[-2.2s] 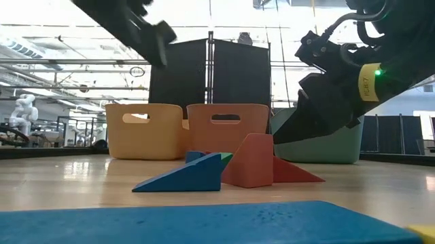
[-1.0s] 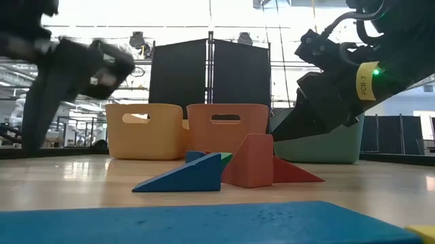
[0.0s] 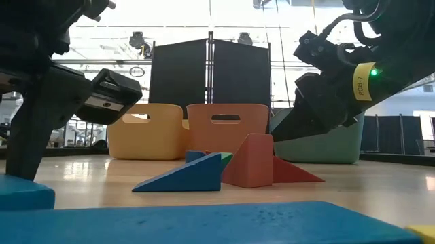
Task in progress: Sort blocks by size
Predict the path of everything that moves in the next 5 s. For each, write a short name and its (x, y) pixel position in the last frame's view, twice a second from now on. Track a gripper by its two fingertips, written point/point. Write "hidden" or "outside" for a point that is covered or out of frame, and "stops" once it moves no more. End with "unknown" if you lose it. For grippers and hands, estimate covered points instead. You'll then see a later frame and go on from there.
blue rectangular block: (15, 194) (141, 161) (202, 105) (230, 82) (232, 81) hidden hidden hidden hidden hidden hidden
long blue wedge: (185, 175) (185, 175) (195, 173) (198, 173) stops
robot's left gripper: (10, 224)/outside (127, 166)/(104, 168) (204, 108)/(196, 107) (224, 89)/(224, 88) (226, 83)/(228, 82) (222, 87)/(226, 84) (219, 89)/(226, 84) (225, 71)/(231, 63) (219, 45)/(226, 28) (204, 56)/(207, 29) (199, 93)/(190, 55)
robot's right gripper: (272, 138)/(281, 135) (270, 136)/(279, 133) (276, 155)/(280, 151) (272, 157)/(275, 151) (261, 159)/(264, 150) (259, 170)/(256, 158) (258, 170)/(255, 160) (260, 139)/(255, 134) (290, 85)/(273, 94) (315, 30)/(283, 62) (330, 17)/(293, 56)

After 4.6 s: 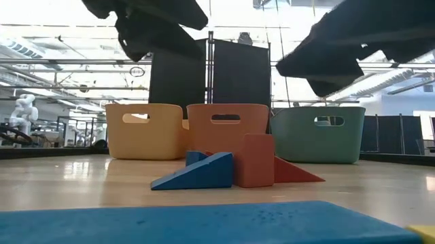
long blue block: (204, 229) (204, 229) (199, 229) (186, 227) (176, 221) (147, 216) (125, 212) (124, 210) (133, 207) (155, 151) (169, 112)
long yellow block: (425, 236) (425, 236) (425, 236) hidden hidden (370, 220) (372, 221) (404, 229) (431, 236) stops
robot's left gripper: (203, 55)/(205, 26) (199, 96)/(187, 55) (138, 127)/outside (117, 201)/outside (134, 215)/(56, 242) (156, 206)/(111, 220) (142, 180)/(97, 179) (143, 189)/(106, 196) (157, 182)/(132, 190) (134, 85)/(97, 54) (140, 102)/(119, 88)
robot's right gripper: (314, 34)/(282, 65) (341, 9)/(300, 52) outside/(384, 32) outside/(369, 203) (322, 215)/(271, 175) (233, 190)/(227, 168) (220, 210)/(207, 183) (217, 229)/(192, 188) (204, 227)/(186, 206) (192, 187)/(189, 175) (199, 107)/(196, 106)

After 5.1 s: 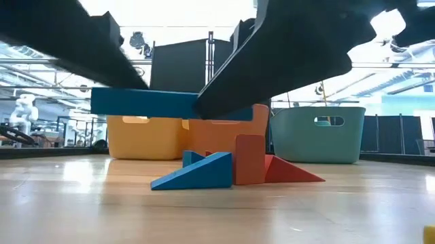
long blue block: (171, 105) (175, 69) (181, 54) (187, 54) (214, 52) (235, 55) (235, 73) hidden hidden hidden hidden
robot's left gripper: (149, 97)/(132, 83) (169, 82)/(155, 67) (175, 79)/(167, 64) (182, 72)/(179, 61) (221, 86)/(226, 81) (234, 55)/(240, 51) (228, 79)/(234, 77) (222, 95)/(227, 92) (221, 105)/(229, 103) (225, 95)/(234, 92) (229, 75)/(238, 69)
robot's right gripper: (201, 108)/(198, 107) (200, 65)/(200, 70) (200, 59)/(200, 64) (205, 60)/(202, 68) (295, 71)/(286, 68) (323, 84)/(322, 80) (306, 107)/(306, 109) (297, 106)/(299, 107) (294, 105)/(295, 105) (296, 110)/(293, 111) (338, 78)/(319, 92)

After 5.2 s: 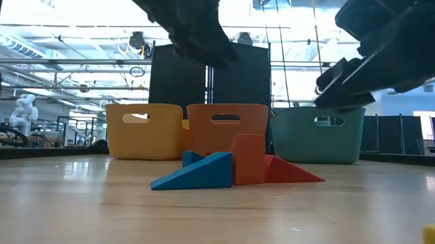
long yellow block: (431, 236) (431, 236) (431, 236) (398, 233) (349, 209) (317, 184) (317, 184) (302, 180) (286, 126) (271, 109) (256, 91)
robot's left gripper: (229, 69)/(237, 60) (220, 58)/(229, 46) (212, 60)/(222, 47) (211, 58)/(219, 45) (211, 58)/(220, 45) (210, 57)/(219, 43) (210, 70)/(218, 60) (213, 68)/(221, 57) (223, 76)/(224, 72) (238, 76)/(234, 68) (243, 91)/(241, 85)
robot's right gripper: (345, 89)/(321, 103) (402, 134)/(339, 137) outside outside (383, 175)/(332, 163) (355, 128)/(322, 128) (338, 179)/(315, 171) (319, 185)/(310, 178) (298, 133)/(293, 130) (286, 112)/(283, 111) (272, 97)/(269, 96)

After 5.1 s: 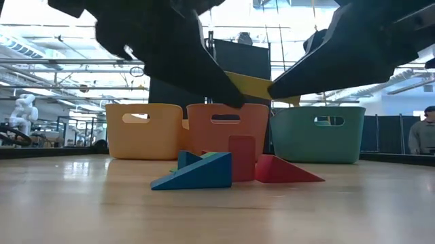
long yellow block: (253, 87) (252, 90) (250, 92) (244, 81) (236, 74) (226, 94) (226, 94) hidden hidden hidden hidden
robot's left gripper: (243, 102)/(242, 100) (252, 98)/(253, 95) (252, 99)/(252, 97) (248, 106)/(250, 107) (238, 77)/(243, 76) (228, 96)/(233, 94) (227, 97)/(233, 95) (227, 97)/(236, 94) (234, 91)/(243, 86) (235, 72)/(243, 65) (202, 91)/(207, 87)
robot's right gripper: (270, 93)/(268, 93) (268, 94)/(266, 94) (268, 96)/(266, 95) (300, 120)/(297, 117) (307, 126)/(304, 122) (307, 127)/(303, 122) (306, 127)/(303, 122) (306, 127)/(303, 122) (306, 126)/(303, 122) (301, 123)/(299, 120) (281, 132)/(283, 129)

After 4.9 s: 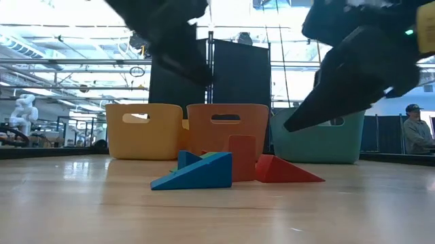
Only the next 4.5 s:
small red block: (226, 160) (226, 160) (226, 160) (223, 160) (227, 132) (260, 91) (284, 89) (306, 97) hidden hidden
robot's left gripper: (211, 82)/(218, 78) (171, 121)/(174, 120) (171, 117)/(174, 115) (171, 116)/(175, 114) (170, 117)/(172, 115) (170, 116)/(172, 114) (169, 117)/(172, 114) (169, 117)/(172, 114) (169, 117)/(172, 114) (163, 124)/(166, 123)
robot's right gripper: (287, 127)/(288, 125) (244, 150)/(247, 144) (227, 171)/(230, 164) (220, 174)/(221, 172) (229, 140)/(229, 140) (262, 96)/(263, 96) (294, 73)/(296, 74) (309, 96)/(312, 96) (306, 127)/(309, 127) (303, 140)/(308, 138)

